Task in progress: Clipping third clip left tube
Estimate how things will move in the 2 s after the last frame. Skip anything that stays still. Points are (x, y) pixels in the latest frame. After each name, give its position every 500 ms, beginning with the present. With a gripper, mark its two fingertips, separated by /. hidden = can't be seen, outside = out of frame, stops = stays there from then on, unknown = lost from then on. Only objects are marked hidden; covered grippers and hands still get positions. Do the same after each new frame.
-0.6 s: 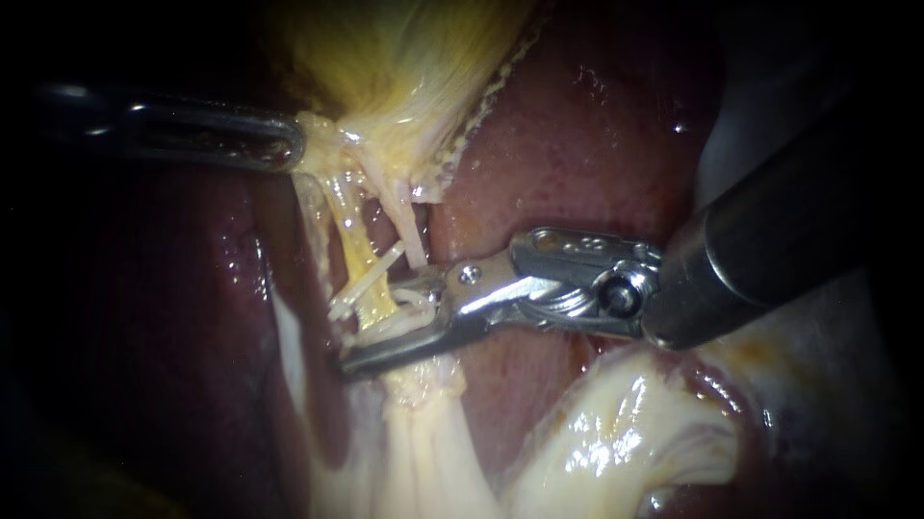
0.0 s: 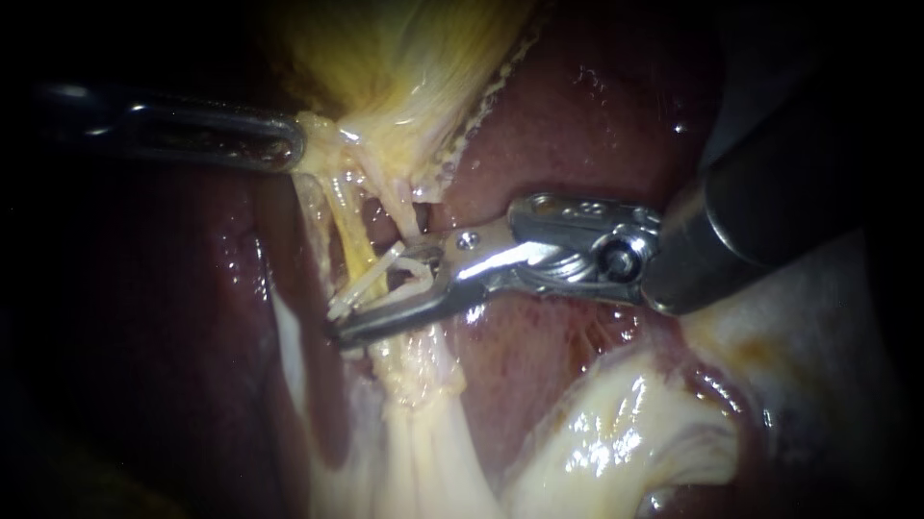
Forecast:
white surgical clip: (387, 285) (373, 252) (360, 219) (357, 209) (355, 203)
right gripper: (333, 339)/(344, 284) (319, 300)/(326, 241) (305, 261)/(308, 198) (297, 241)/(302, 195) (292, 229)/(299, 193)

